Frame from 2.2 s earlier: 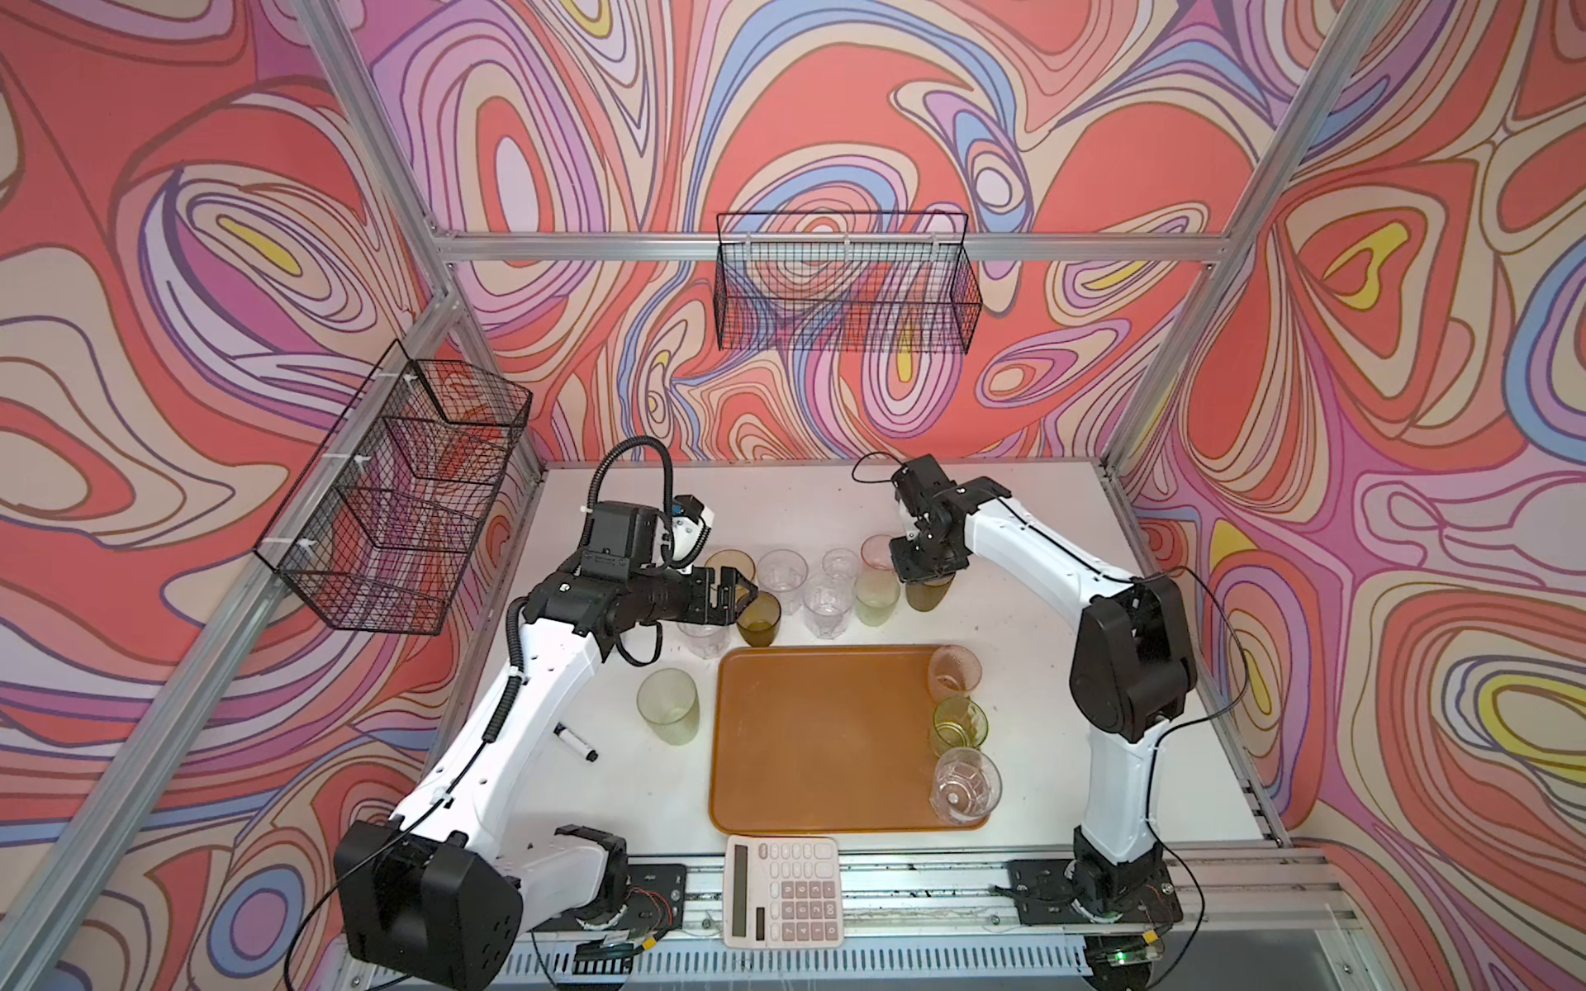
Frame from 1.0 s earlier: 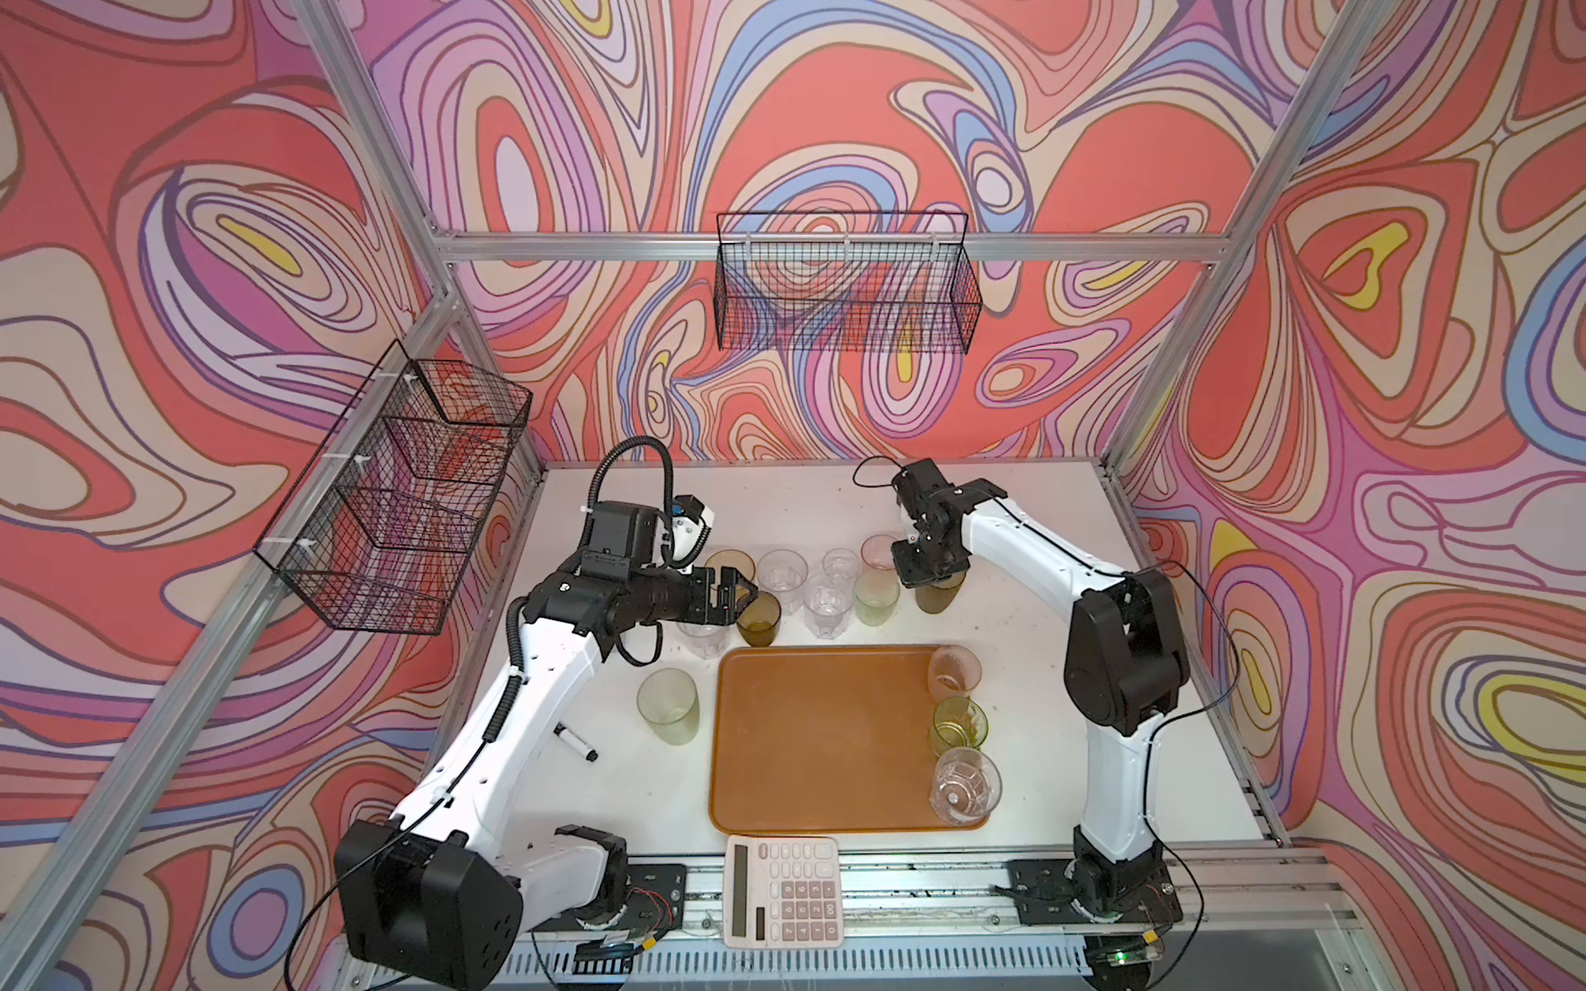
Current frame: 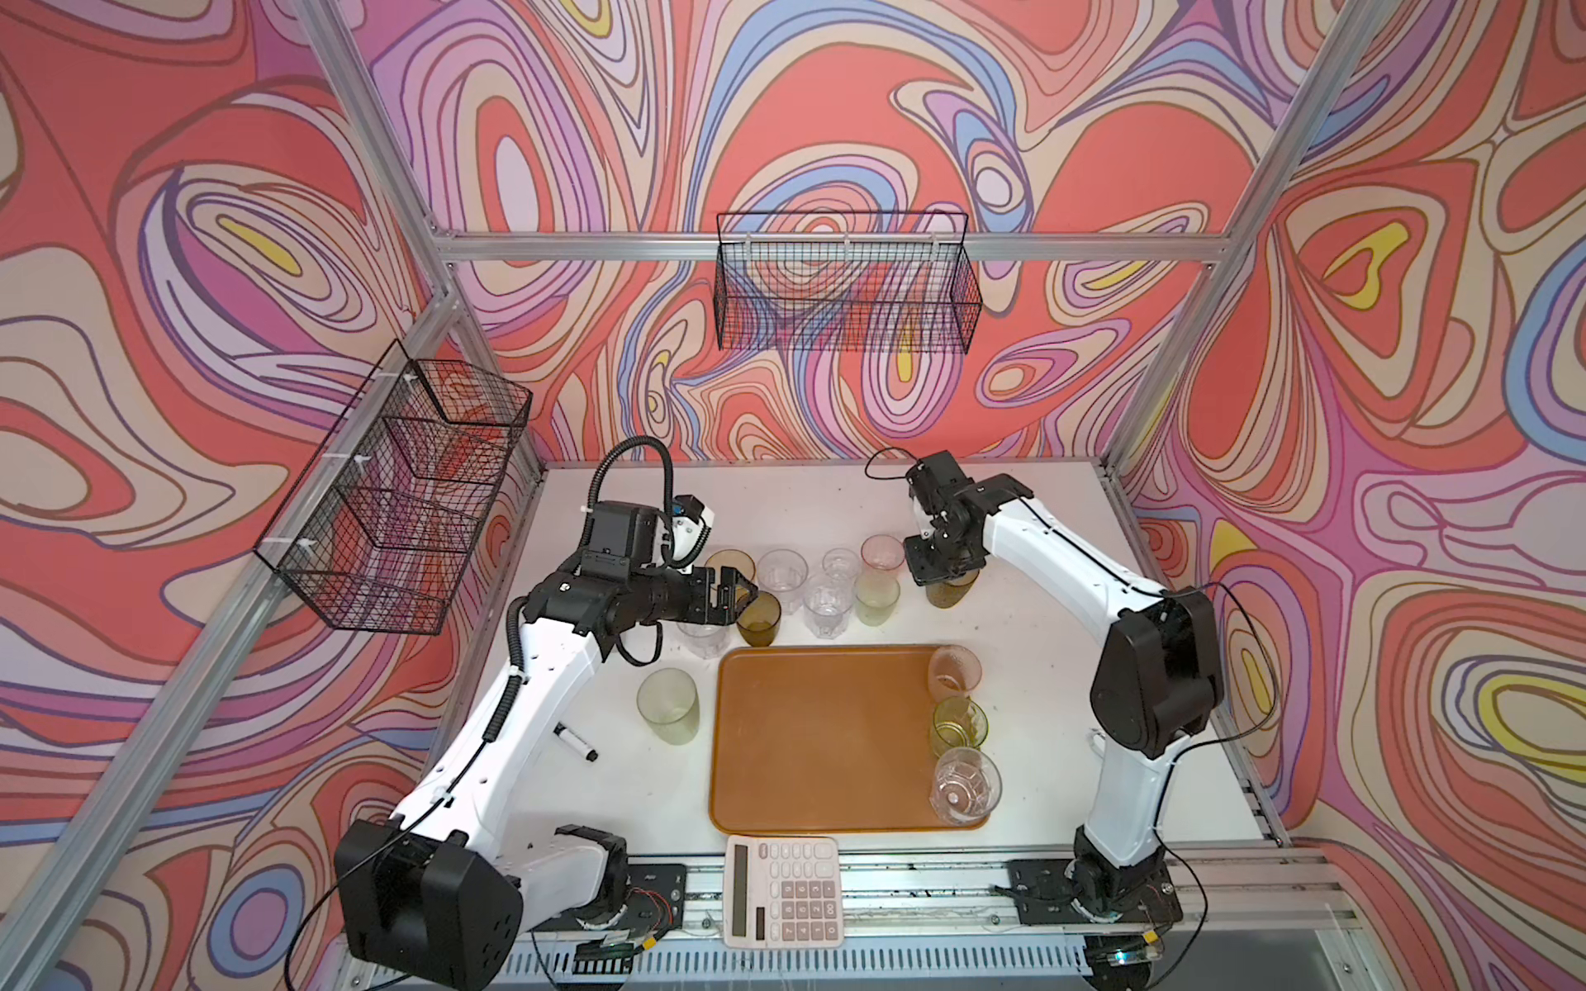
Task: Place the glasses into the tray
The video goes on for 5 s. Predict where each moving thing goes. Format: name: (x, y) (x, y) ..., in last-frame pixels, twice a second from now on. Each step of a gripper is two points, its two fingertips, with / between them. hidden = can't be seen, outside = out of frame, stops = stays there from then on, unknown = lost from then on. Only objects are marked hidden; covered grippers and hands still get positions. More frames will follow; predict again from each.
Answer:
dark amber glass: (949, 580) (957, 584) (946, 596) (921, 611) (908, 628) (905, 648) stops
robot's right gripper: (929, 573)/(929, 573) (937, 577)/(937, 577) (925, 595)/(925, 595) (899, 608)/(899, 608) (884, 629)/(884, 629) (881, 646)/(881, 646) (881, 651)/(881, 651) (882, 651)/(882, 651) (880, 652)/(885, 650) (871, 640)/(882, 636) (866, 611)/(879, 604)

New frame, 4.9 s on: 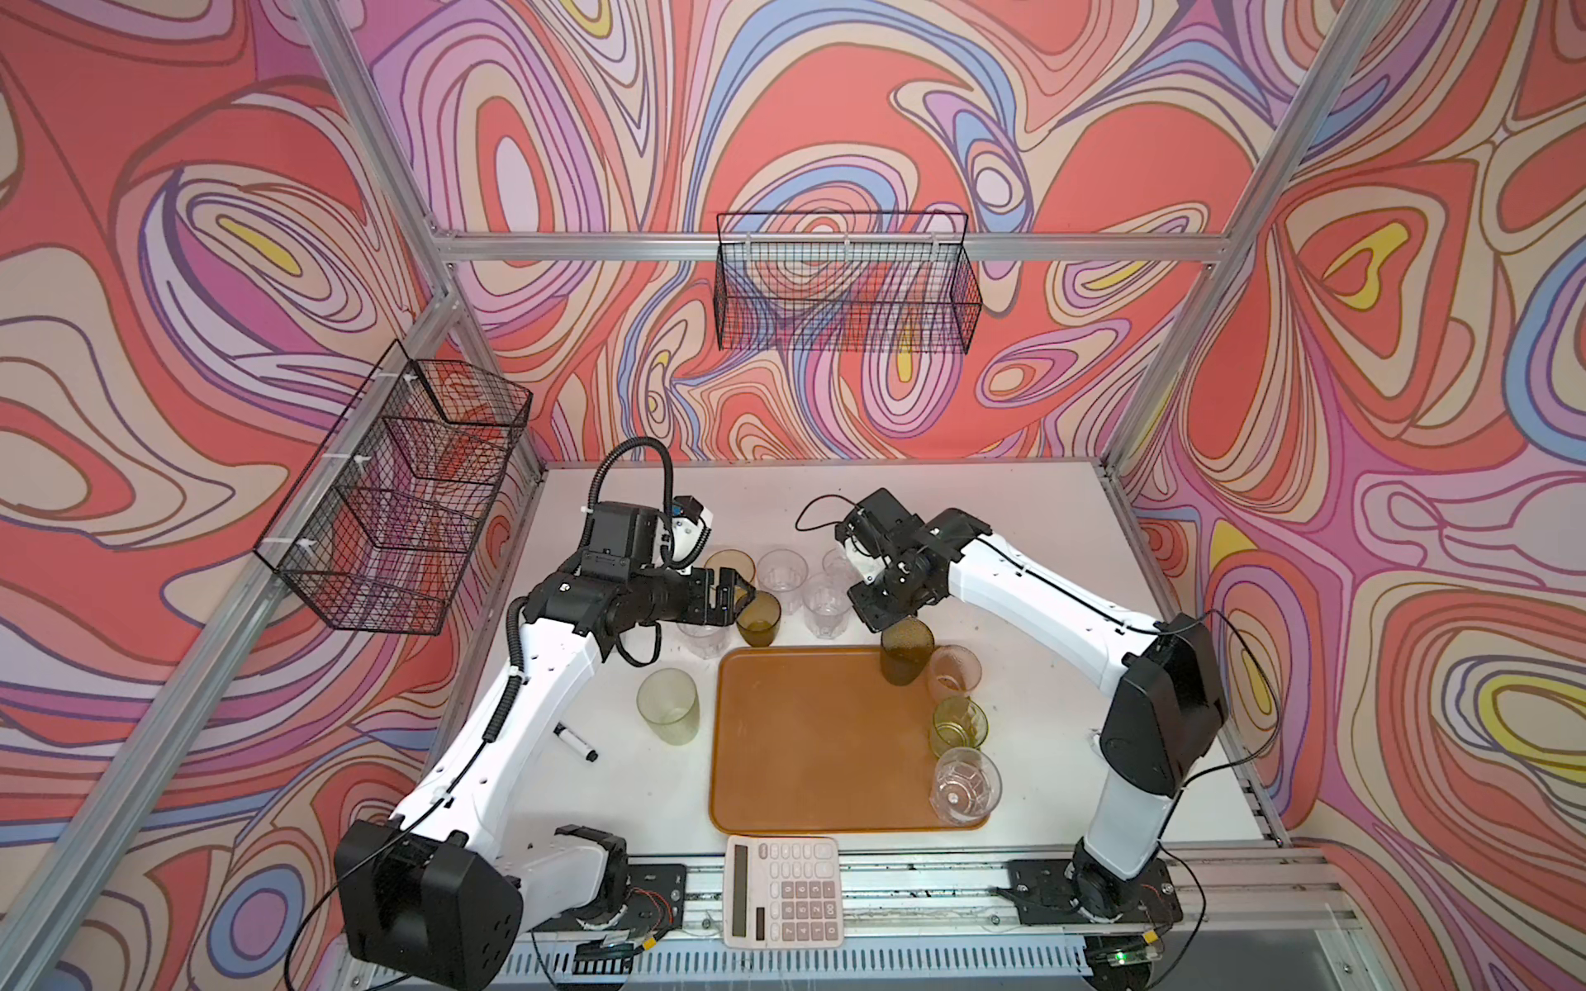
pale green glass: hidden (875, 595) (875, 595) (875, 595) (875, 595) (877, 596) (880, 597) (891, 593) (902, 590) (921, 584) (940, 582)
robot's right gripper: (865, 617)/(878, 609) (863, 599)/(875, 591) (858, 600)/(870, 593) (862, 605)/(873, 598) (865, 609)/(872, 605) (868, 607)/(871, 606) (873, 604)/(873, 604) (880, 599)/(880, 599) (889, 586)/(889, 586) (903, 583)/(903, 583) (920, 579)/(920, 579)

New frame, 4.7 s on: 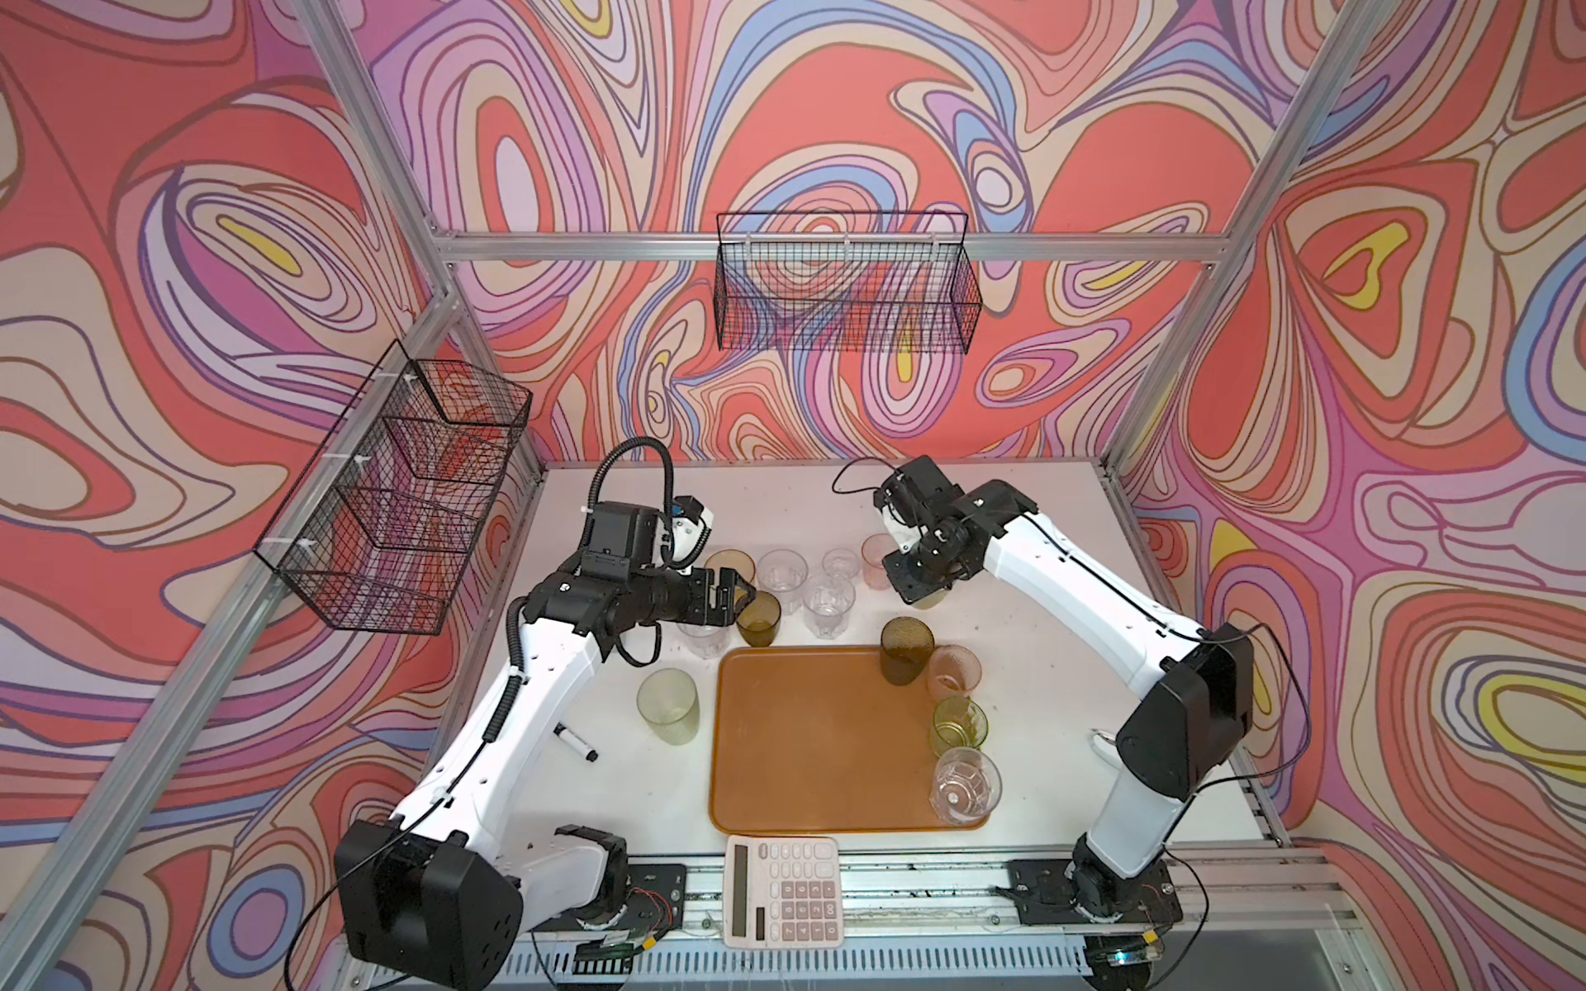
robot's right gripper: (909, 582)/(909, 582) (926, 586)/(926, 586) (934, 608)/(934, 608) (921, 638)/(921, 638) (899, 682)/(899, 682) (890, 697)/(890, 697) (884, 707)/(884, 707) stops

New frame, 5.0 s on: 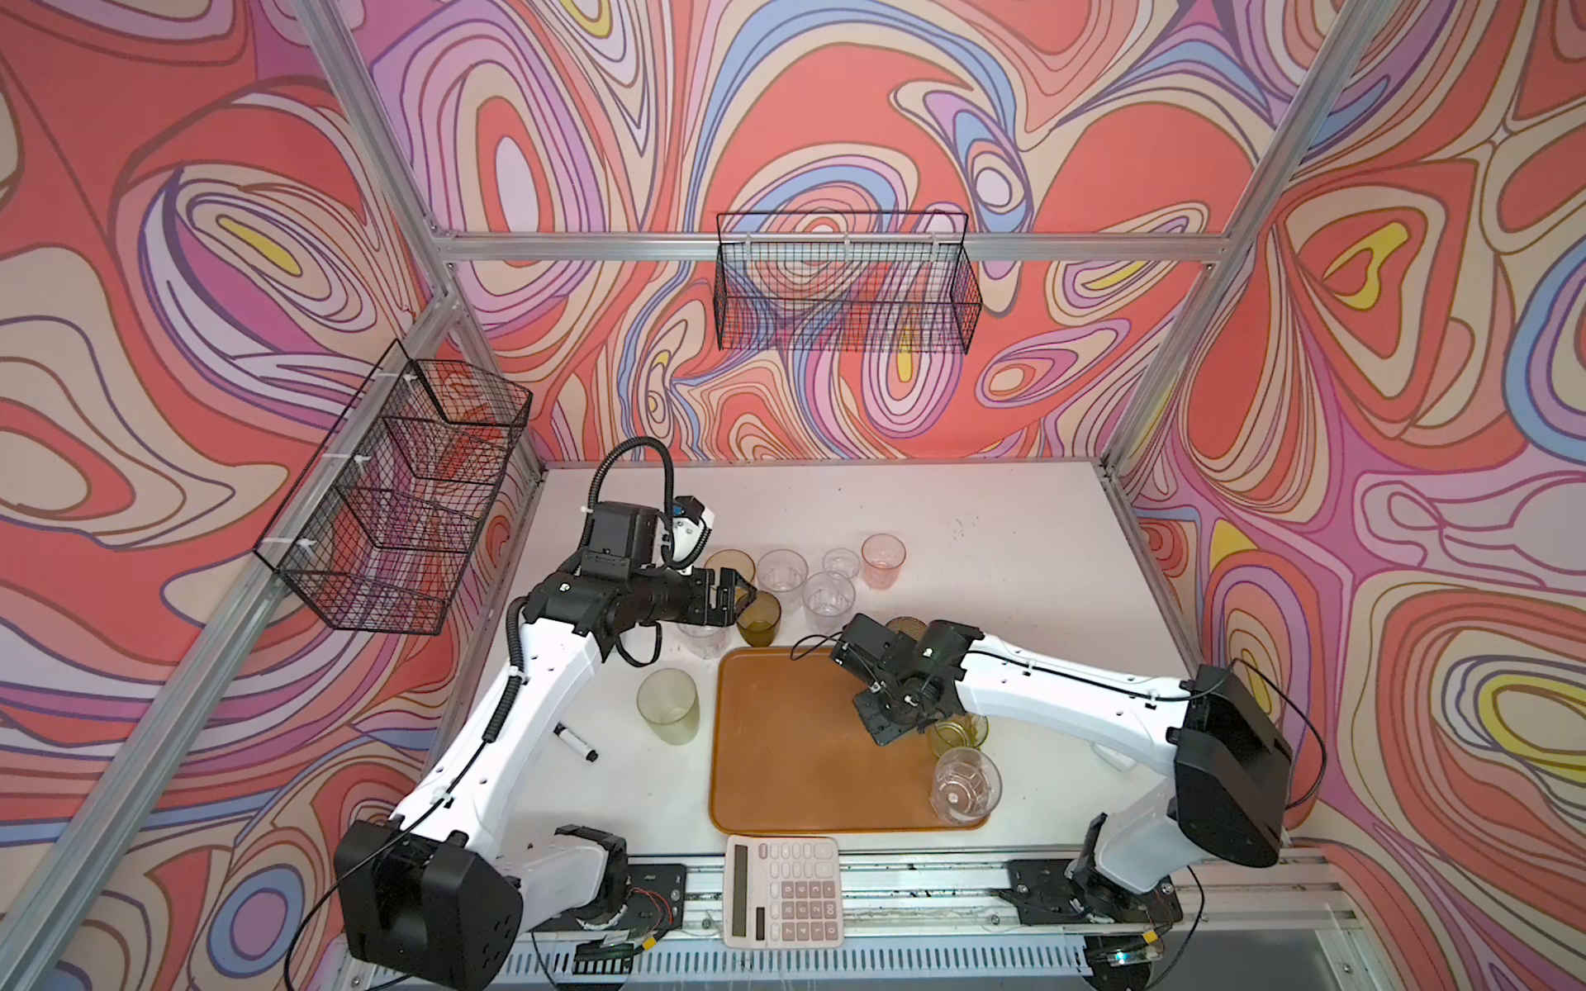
robot's right gripper: (885, 715)/(886, 715) (883, 715)/(893, 709) (876, 682)/(891, 673) (889, 630)/(906, 622) (898, 596)/(915, 588) (880, 570)/(897, 563) (869, 562)/(883, 556) (865, 560)/(878, 555) (867, 561)/(877, 557) (876, 561)/(879, 560) (881, 561)/(881, 561)

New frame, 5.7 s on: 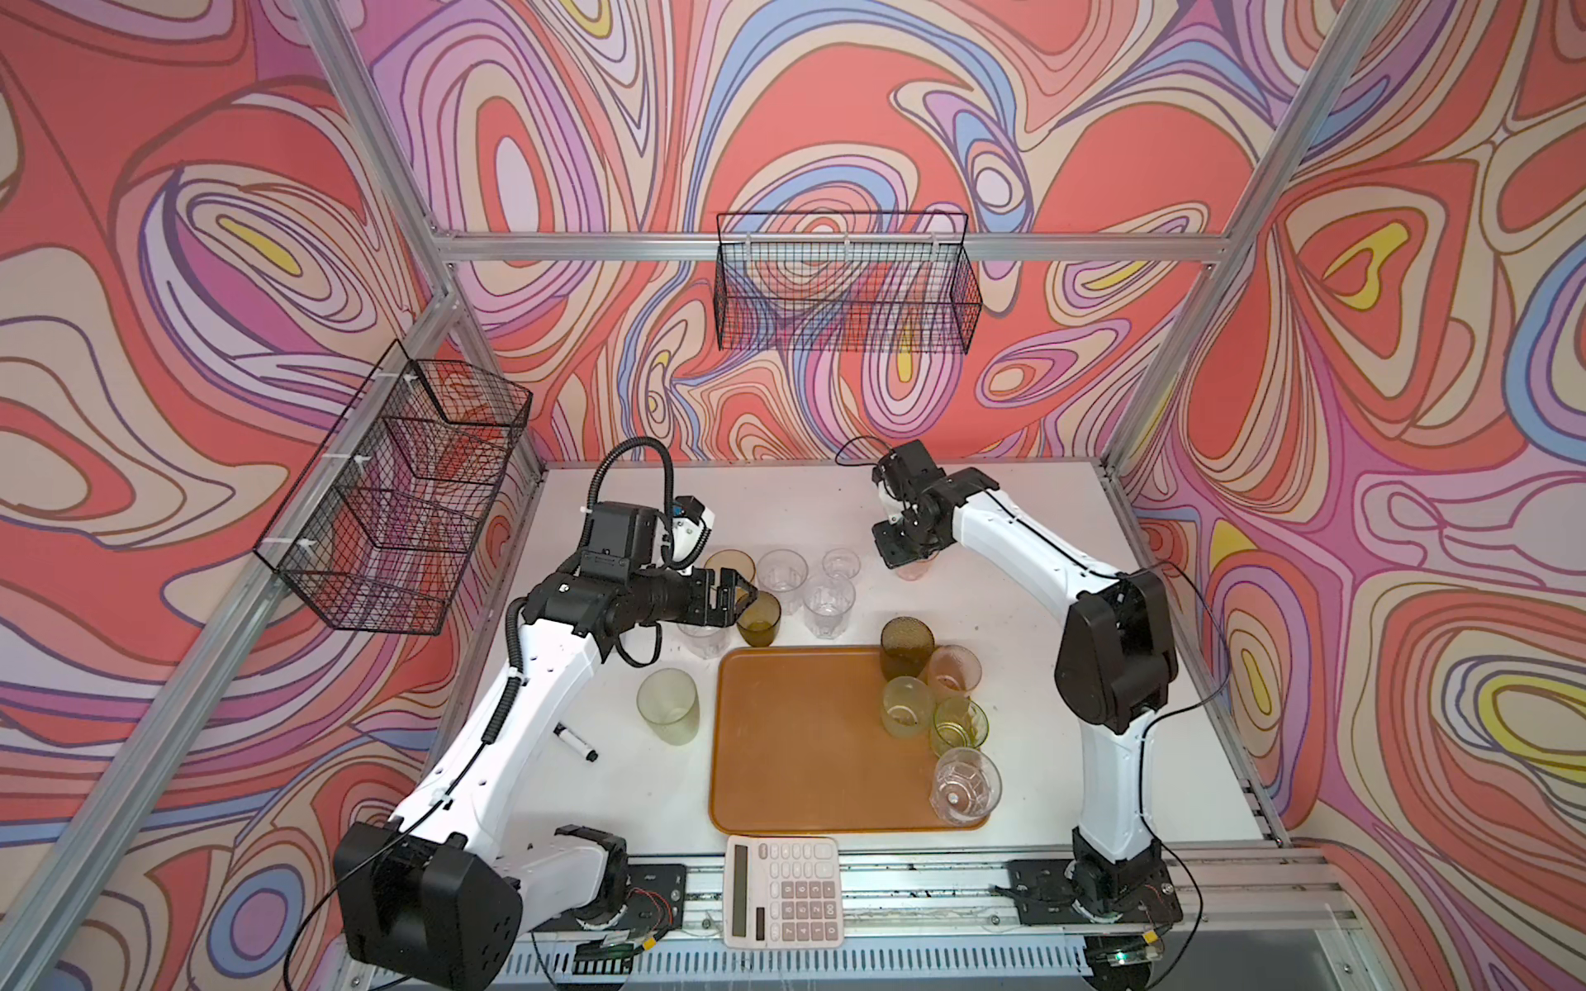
pink glass: (912, 555) (932, 554) (936, 564) (932, 586) hidden hidden hidden hidden hidden hidden hidden
robot's right gripper: (895, 551)/(895, 551) (911, 551)/(911, 551) (918, 555)/(918, 555) (914, 586)/(914, 586) (904, 613)/(904, 613) (895, 668)/(895, 668) (881, 714)/(881, 714) (873, 750)/(873, 750) (879, 773)/(879, 773) (880, 786)/(880, 786) (880, 792)/(880, 792)

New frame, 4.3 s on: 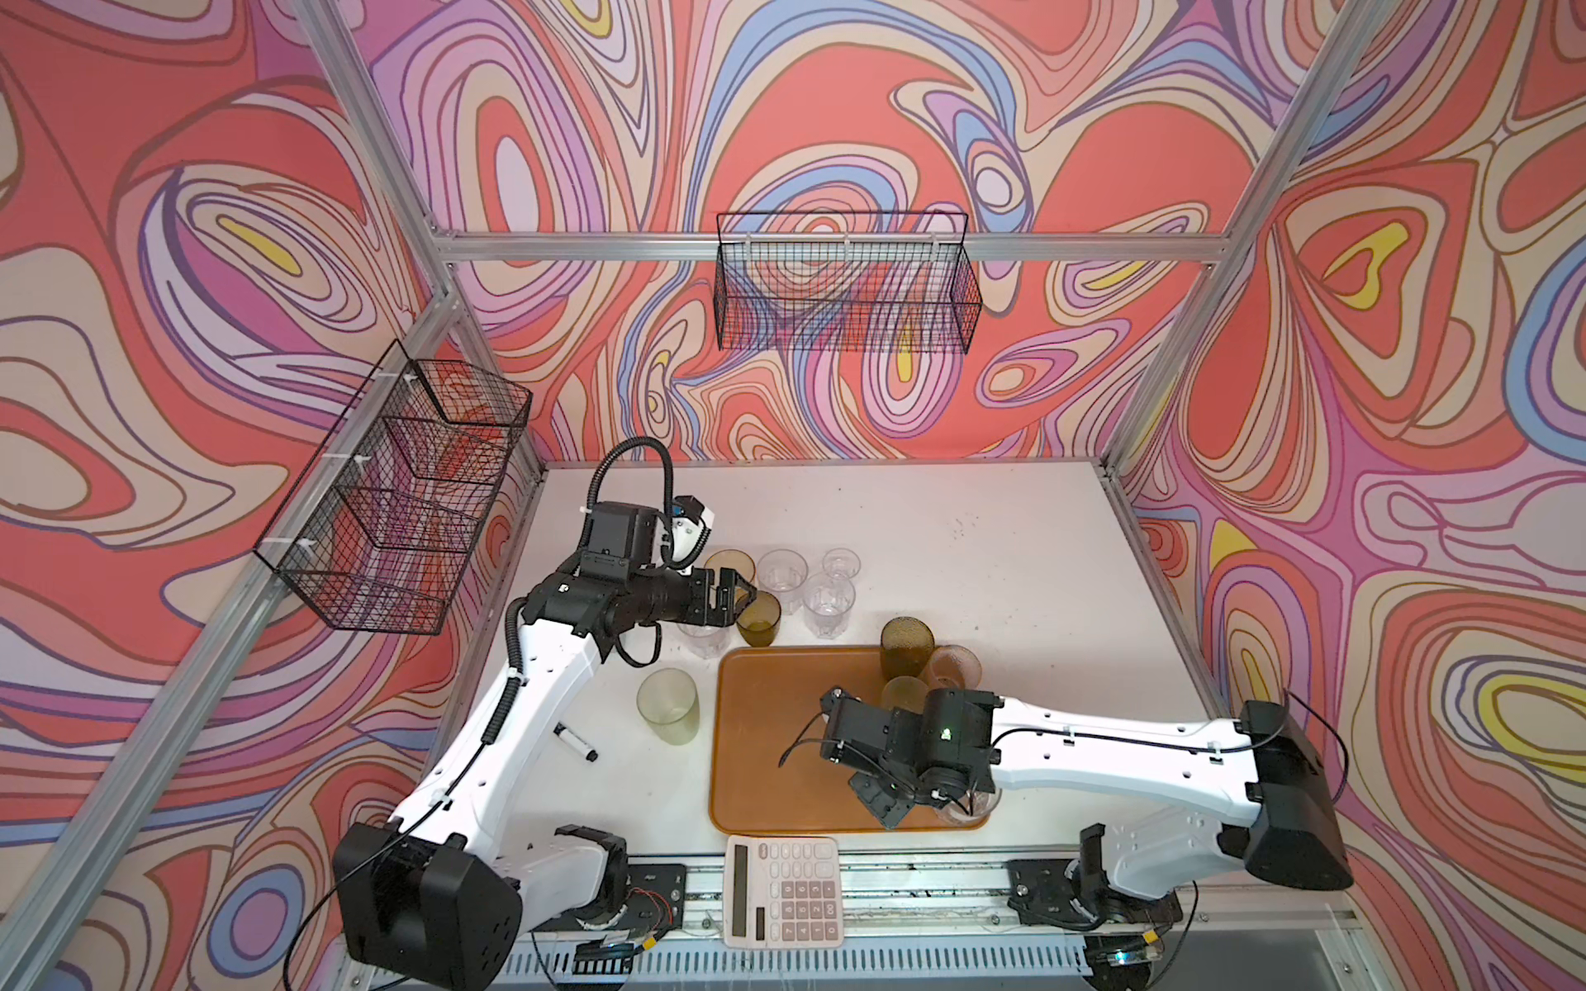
robot's right gripper: (879, 782)/(879, 782) (881, 791)/(881, 791) (882, 795)/(882, 795) (882, 796)/(883, 796) (873, 795)/(886, 782) (856, 762)/(874, 743) (854, 699)/(872, 681) (842, 654)/(860, 638) (820, 622)/(837, 608) (805, 614)/(822, 602) (799, 607)/(815, 597)

